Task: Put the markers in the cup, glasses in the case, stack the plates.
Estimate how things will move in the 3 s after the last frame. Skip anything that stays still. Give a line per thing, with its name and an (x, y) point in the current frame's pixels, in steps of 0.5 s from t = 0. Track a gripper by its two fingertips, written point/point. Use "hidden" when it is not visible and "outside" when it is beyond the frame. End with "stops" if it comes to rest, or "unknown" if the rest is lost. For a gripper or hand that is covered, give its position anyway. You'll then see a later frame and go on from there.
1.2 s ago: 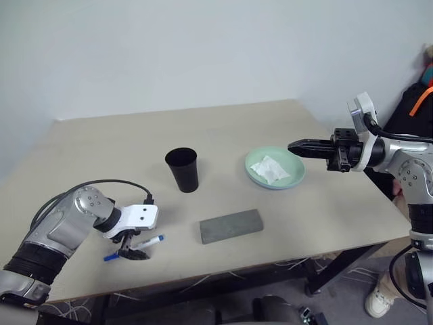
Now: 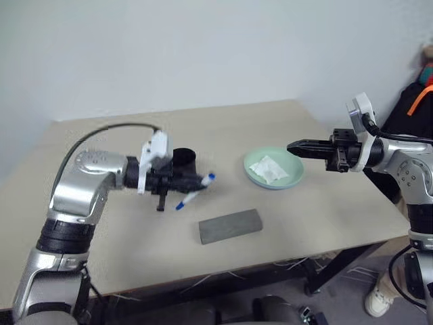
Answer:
white marker with blue cap: (196, 192) (194, 144) (185, 125) (186, 144) (187, 163) (188, 174) (187, 174)
left gripper: (207, 186)/(204, 179) (201, 135)/(196, 130) (189, 112)/(183, 110) (193, 125)/(181, 119) (197, 138)/(179, 128) (194, 150)/(173, 136) (168, 169)/(150, 150)

